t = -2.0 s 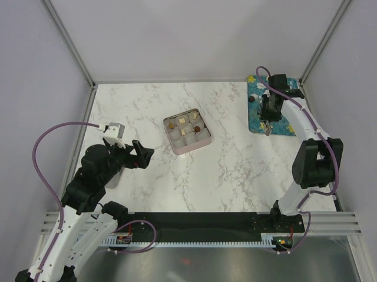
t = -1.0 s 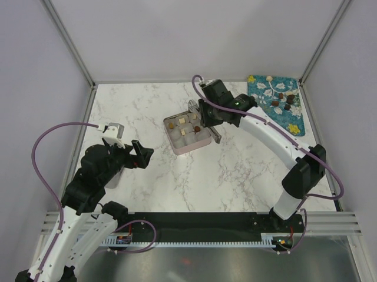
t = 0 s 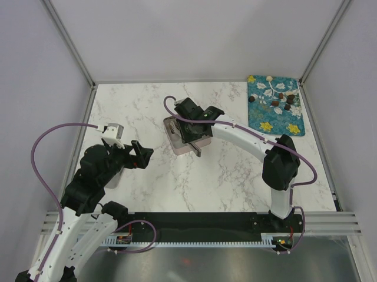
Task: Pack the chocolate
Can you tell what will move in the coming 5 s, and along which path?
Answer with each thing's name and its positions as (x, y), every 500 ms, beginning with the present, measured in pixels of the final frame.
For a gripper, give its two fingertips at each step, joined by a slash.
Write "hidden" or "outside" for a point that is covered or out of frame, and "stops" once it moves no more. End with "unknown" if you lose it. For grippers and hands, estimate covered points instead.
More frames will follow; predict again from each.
metal tongs: (185, 138) (186, 136) (195, 126) (250, 103) (258, 99) (255, 100) (257, 107) (258, 109) (259, 109) (240, 118) (215, 137)
robot's right gripper: (184, 140)/(189, 139) (183, 141)/(191, 138) (188, 133)/(196, 130) (250, 104)/(260, 103) (257, 103)/(267, 103) (252, 104)/(261, 104) (254, 109)/(262, 110) (256, 113)/(263, 113) (258, 113)/(265, 114) (244, 113)/(250, 112) (214, 141)/(220, 139)

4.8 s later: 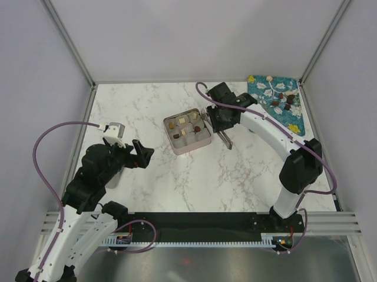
metal tongs: (216, 129) (214, 147) (214, 143) (230, 128) (260, 105) (274, 101) (279, 103) (278, 106) (277, 107) (270, 107) (233, 121)
robot's right gripper: (215, 131)/(222, 129) (213, 147)/(219, 145) (211, 146)/(219, 144) (210, 135)/(219, 133) (256, 105)/(265, 106) (271, 112)/(282, 114) (275, 109)/(285, 112) (274, 109)/(284, 112) (274, 109)/(281, 112) (268, 108)/(275, 110) (226, 115)/(233, 114)

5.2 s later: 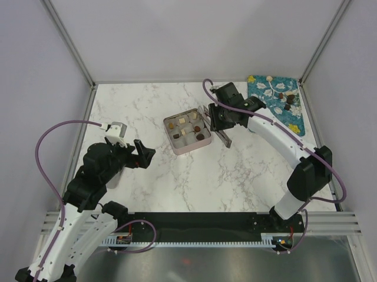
metal tongs: (215, 127) (206, 141) (202, 146) (202, 142) (216, 125) (277, 106) (286, 103) (289, 105) (287, 109) (282, 110) (255, 109)
robot's right gripper: (212, 129)/(219, 127) (203, 146)/(210, 144) (199, 149)/(206, 147) (197, 146)/(207, 143) (212, 123)/(222, 121) (274, 112)/(285, 115) (282, 108)/(293, 111) (284, 109)/(293, 113) (283, 112)/(291, 115) (278, 115)/(284, 117) (257, 112)/(263, 112)

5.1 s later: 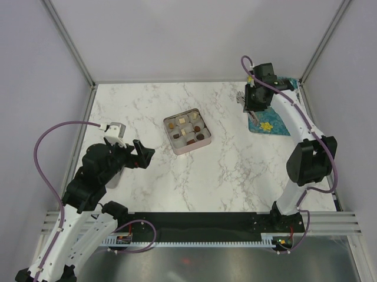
metal tongs: (248, 109) (208, 127) (194, 144) (193, 147) (192, 147) (193, 142) (216, 128) (235, 134) (233, 152) stops
robot's right gripper: (244, 111)/(250, 111) (201, 133)/(207, 131) (191, 147)/(197, 144) (190, 150)/(197, 147) (189, 151)/(197, 147) (189, 147)/(197, 144) (216, 125)/(225, 123) (231, 141)/(240, 139) (228, 155)/(241, 153) (226, 152)/(245, 151) (225, 132)/(246, 131)

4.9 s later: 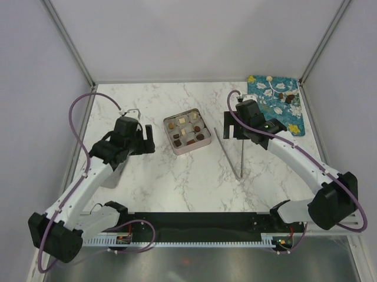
pink tin lid with rabbit picture: (111, 169) (111, 169) (111, 169) (126, 165) (131, 179) (131, 180) (132, 180) (131, 172) (142, 157) (165, 142) (174, 153)
robot's left gripper: (134, 147)/(153, 145) (121, 155)/(136, 148) (126, 161)/(135, 157) (134, 159)/(134, 159) (136, 155)/(136, 155) (130, 155)/(139, 149) (136, 164)/(142, 159) (140, 159)/(140, 159) (150, 121)/(150, 121) (165, 132)/(165, 132) (172, 148)/(172, 148)
robot's right gripper: (226, 133)/(246, 132) (220, 134)/(239, 133) (217, 134)/(236, 131) (218, 133)/(236, 131) (215, 134)/(233, 132) (212, 140)/(229, 137) (213, 140)/(229, 137) (212, 141)/(229, 139) (199, 126)/(212, 121) (198, 129)/(197, 106) (192, 129)/(185, 107)

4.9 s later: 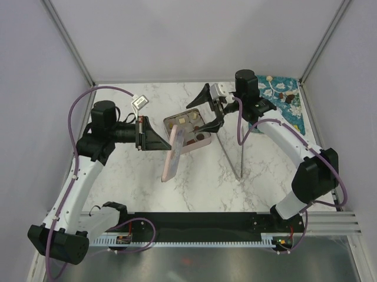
pink tin lid with rabbit picture: (173, 153) (178, 151) (181, 140) (181, 131) (180, 121) (183, 114) (194, 108) (193, 111) (193, 113) (193, 118) (191, 118)
robot's left gripper: (171, 147)/(171, 147) (175, 145)/(175, 145) (177, 137)/(177, 137) (180, 122)/(180, 122) (177, 107)/(177, 107) (147, 68)/(151, 66) (152, 113)/(158, 110) (167, 118)/(172, 115) (175, 114)/(178, 113) (177, 117)/(178, 116) (176, 112)/(176, 111)
robot's right gripper: (194, 131)/(187, 108) (183, 133)/(172, 113) (186, 129)/(176, 112) (186, 122)/(179, 110) (183, 113)/(182, 111) (182, 100)/(182, 99) (198, 86)/(198, 86) (197, 90)/(196, 91) (196, 91)/(196, 92) (201, 98)/(200, 102) (203, 108)/(202, 112)

